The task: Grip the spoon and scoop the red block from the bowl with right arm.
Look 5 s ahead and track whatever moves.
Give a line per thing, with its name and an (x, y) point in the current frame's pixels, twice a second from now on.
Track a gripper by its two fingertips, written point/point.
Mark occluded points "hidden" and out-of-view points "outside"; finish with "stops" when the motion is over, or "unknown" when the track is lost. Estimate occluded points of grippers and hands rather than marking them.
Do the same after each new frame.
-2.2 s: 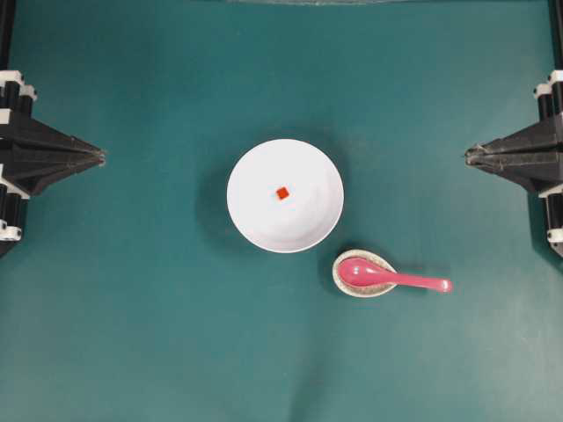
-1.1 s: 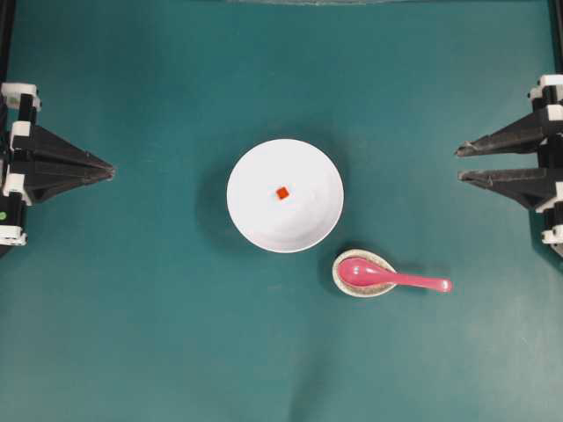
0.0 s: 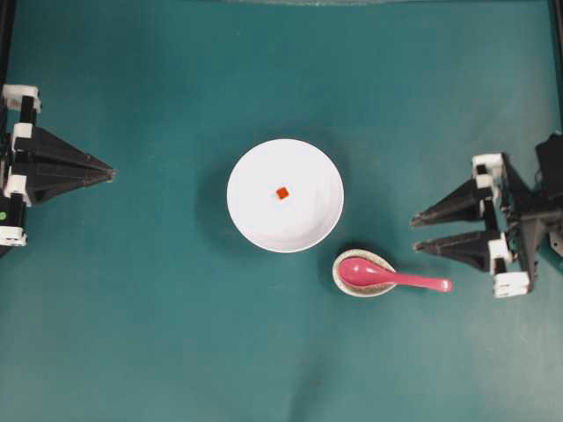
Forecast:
pink spoon: (391, 276) (391, 276) (391, 276) (391, 276) (391, 276) (391, 276) (391, 276) (391, 275) (390, 271) (390, 267) (379, 225)
robot's right gripper: (423, 256)/(417, 209) (412, 284)/(414, 241) (411, 292)/(414, 250) (407, 294)/(411, 252) (413, 296)/(417, 255) (412, 298)/(416, 256) (411, 297)/(415, 255) (412, 293)/(414, 258) (411, 291)/(414, 260) (413, 283)/(415, 252) (406, 246)/(408, 214)

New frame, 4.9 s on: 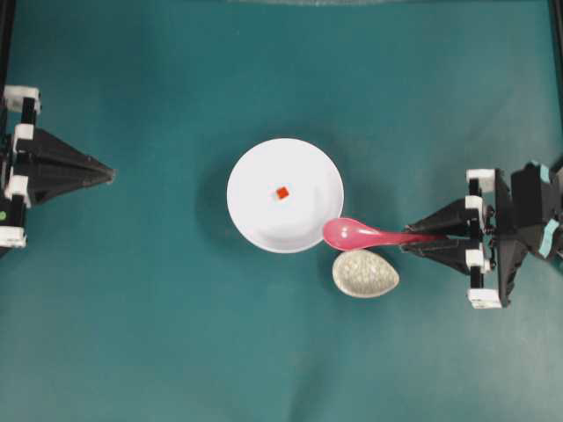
pink spoon: (381, 236) (364, 180) (338, 165) (322, 171) (320, 181) (326, 189) (323, 191) (312, 191) (300, 206) (291, 208) (284, 205)
small red block: (282, 193) (282, 193) (282, 193) (282, 193) (282, 193) (282, 193) (280, 194) (273, 200) (261, 214) (251, 208) (245, 201)
robot's left gripper: (113, 164)/(112, 173) (112, 166)/(111, 174) (101, 163)/(101, 172) (93, 160)/(92, 169) stops
robot's right gripper: (407, 256)/(409, 223) (394, 194)/(398, 163) (371, 170)/(376, 143) (345, 180)/(354, 158) (345, 184)/(357, 160) (342, 200)/(352, 171) (342, 198)/(351, 169) (321, 195)/(331, 167) (312, 215)/(320, 186) (300, 216)/(308, 187) (296, 214)/(304, 184)

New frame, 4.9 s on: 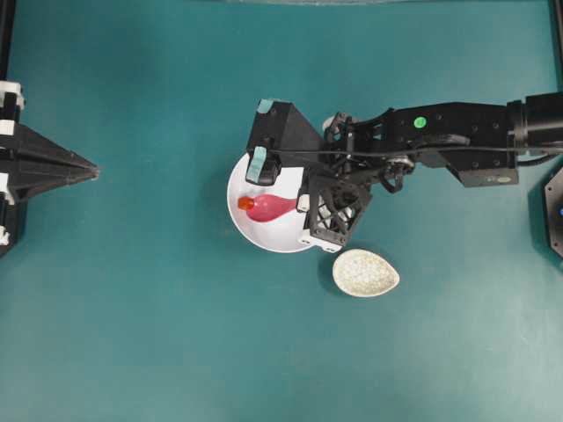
pink spoon: (284, 207) (282, 194) (280, 182) (282, 169) (300, 161) (306, 164) (311, 168) (313, 159) (324, 164) (328, 167) (325, 169)
small red block: (245, 203) (246, 190) (246, 177) (251, 164) (269, 157) (275, 161) (279, 165) (279, 154) (289, 160) (293, 164) (289, 166)
robot's right gripper: (297, 215)/(305, 185) (292, 206)/(300, 177) (299, 202)/(308, 173) (306, 182)/(315, 153) (330, 179)/(337, 148) (334, 181)/(340, 151) (337, 185)/(344, 154) (341, 178)/(346, 145) (367, 173)/(371, 139) (358, 186)/(362, 152) (354, 187)/(358, 154)

